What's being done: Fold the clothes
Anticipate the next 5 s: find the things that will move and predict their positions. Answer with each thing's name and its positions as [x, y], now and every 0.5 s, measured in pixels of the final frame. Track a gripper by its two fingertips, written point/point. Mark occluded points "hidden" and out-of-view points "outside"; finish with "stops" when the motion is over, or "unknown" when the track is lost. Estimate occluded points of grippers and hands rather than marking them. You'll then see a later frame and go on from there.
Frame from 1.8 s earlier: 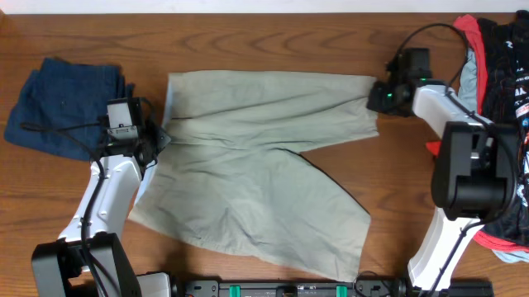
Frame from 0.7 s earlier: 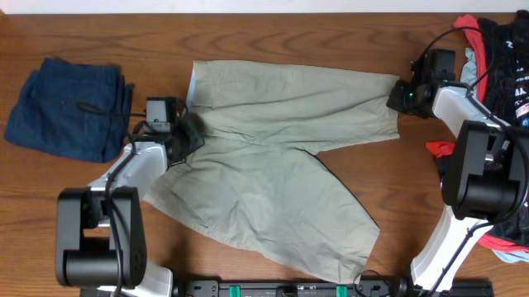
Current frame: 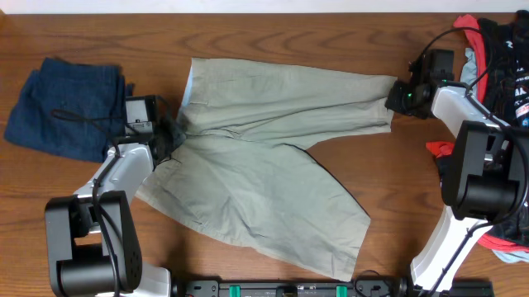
khaki shorts: [264, 158] [264, 158] [272, 158] [272, 158] [272, 158] [272, 158] [272, 158] [272, 158] [274, 156] [291, 142] [302, 134]
robot's left gripper: [174, 133]/[174, 132] [173, 135]/[174, 134] [159, 144]/[180, 129] [157, 155]/[179, 140] [158, 167]/[180, 152] [168, 166]/[190, 152] [164, 167]/[186, 152] [164, 176]/[187, 161] [164, 177]/[187, 162] [164, 177]/[187, 162] [176, 188]/[202, 171]
robot's right gripper: [394, 102]/[394, 102] [394, 95]/[394, 95] [410, 75]/[425, 81] [377, 104]/[385, 106] [368, 121]/[376, 122] [378, 77]/[388, 77] [365, 133]/[389, 135] [346, 185]/[368, 186] [345, 205]/[345, 205] [377, 148]/[378, 148] [375, 130]/[415, 139]

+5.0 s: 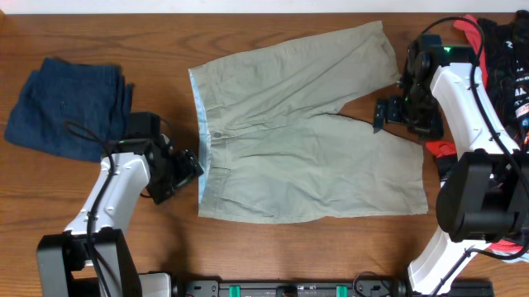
khaki shorts: [302, 134] [302, 134] [302, 133] [301, 134] [301, 134] [301, 134] [301, 134] [300, 135] [296, 138] [293, 140] [292, 143]
robot's left gripper: [176, 188]/[202, 171] [197, 207]/[225, 196] [212, 204]/[213, 203] [206, 201]/[207, 201] [197, 212]/[212, 203] [196, 212]/[212, 198] [192, 214]/[204, 199] [199, 206]/[209, 192] [203, 215]/[207, 209] [202, 226]/[212, 213] [209, 223]/[210, 222]
robot's right gripper: [375, 130]/[415, 139] [385, 136]/[425, 149] [390, 142]/[431, 158] [388, 153]/[430, 169] [383, 187]/[420, 215] [386, 216]/[407, 251] [380, 221]/[391, 254] [378, 206]/[389, 244] stops

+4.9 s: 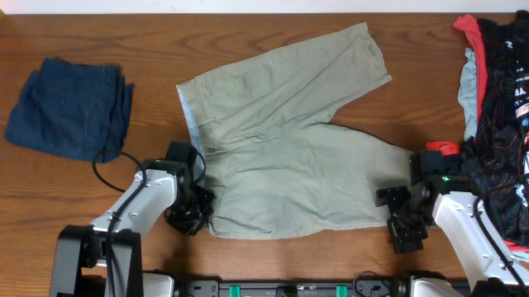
khaki shorts: [292, 143] [292, 143] [292, 143] [292, 143] [292, 143] [292, 143] [290, 141] [294, 129] [300, 116] [301, 105] [289, 102]
robot's left gripper: [209, 224]/[210, 222] [208, 223]/[209, 222] [204, 222]/[205, 222] [204, 222]/[205, 222] [204, 223]/[205, 222] [204, 223]/[204, 222] [198, 224]/[199, 223] [188, 184]/[189, 184] [171, 150]/[171, 149] [171, 104]/[172, 104] [171, 92]/[171, 91]
robot's right gripper: [379, 206]/[389, 244] [382, 205]/[393, 243] [399, 214]/[405, 245] [407, 221]/[410, 245] [415, 222]/[416, 233] [416, 230]/[416, 230] [418, 211]/[418, 211] [433, 162]/[433, 162] [447, 101]/[447, 101] [416, 50]/[416, 50] [386, 29]/[386, 29]

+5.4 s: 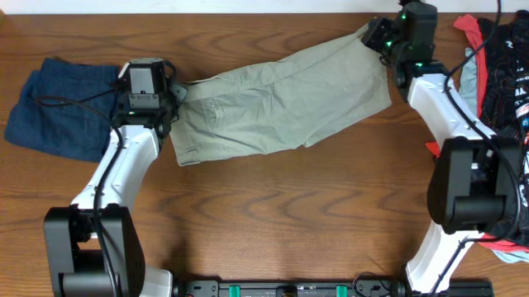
khaki shorts: [285, 101] [283, 99] [279, 97] [274, 93] [273, 96] [273, 96] [273, 96] [281, 114] [289, 133] [298, 143] [309, 139]
robot's left gripper: [171, 88]/[171, 87] [172, 93]/[172, 92] [161, 91]/[161, 90] [157, 90]/[157, 89] [155, 111]/[155, 90] [160, 130]/[167, 107] [172, 138]/[182, 117] [174, 154]/[187, 134] [178, 185]/[194, 171] [166, 183]/[187, 168] [171, 165]/[198, 144]
robot's right gripper: [370, 24]/[370, 24] [362, 27]/[362, 27] [361, 25]/[361, 25] [357, 17]/[357, 17] [338, 21]/[370, 29] [375, 51]/[402, 65] [360, 79]/[384, 88] [364, 101]/[364, 101] [399, 143]/[399, 143] [415, 120]/[422, 123] [399, 91]/[424, 99]

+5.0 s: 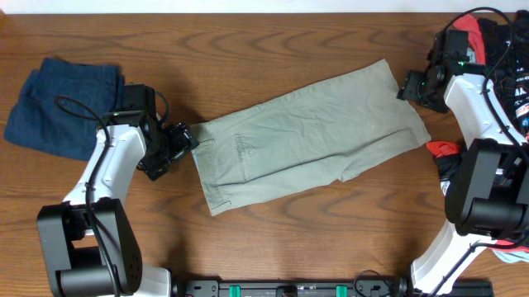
khaki shorts: [309, 139] [309, 139] [309, 139] [309, 139] [299, 142] [280, 142] [279, 139] [277, 137] [275, 137] stops
robot's left gripper: [170, 165]/[197, 144] [186, 175]/[213, 155] [203, 183]/[227, 169] [213, 182]/[222, 176] [196, 188]/[197, 187] [182, 155]/[183, 155] [186, 152]/[187, 152] [213, 131]/[213, 131] [217, 119]/[217, 118] [209, 117]/[209, 116] [207, 113]/[208, 112]
robot's right gripper: [401, 91]/[426, 100] [386, 94]/[410, 100] [383, 105]/[402, 110] [387, 107]/[404, 112] [366, 121]/[369, 121] [308, 154]/[310, 153] [266, 184]/[267, 184] [251, 183]/[252, 182] [246, 181]/[248, 180] [316, 118]/[321, 117] [351, 138]/[354, 138]

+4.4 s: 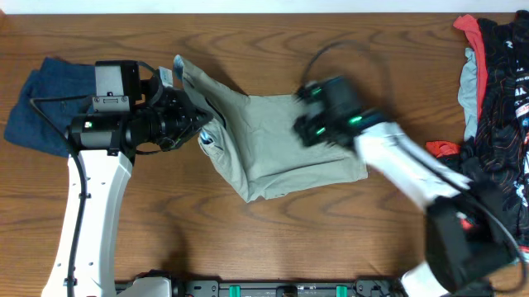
khaki shorts: [273, 139] [271, 137] [269, 136] [265, 138] [261, 140] [261, 140] [262, 139] stops
robot's left gripper: [210, 117]/[210, 117] [207, 113]/[208, 112] [209, 110]/[209, 109] [248, 106]/[249, 106] [280, 122]/[280, 122] [281, 126]/[293, 120] [217, 134]/[240, 121] [201, 141]/[225, 129] [202, 158]/[227, 147] [212, 187]/[236, 177] [195, 86]/[218, 77]
robot's right gripper: [301, 125]/[305, 124] [350, 136]/[353, 135] [344, 144]/[346, 143] [317, 156]/[318, 155] [309, 159]/[312, 159] [313, 166]/[318, 165] [344, 102]/[354, 102] [290, 155]/[301, 152] [300, 184]/[309, 181] [334, 127]/[349, 126] [301, 111]/[317, 109]

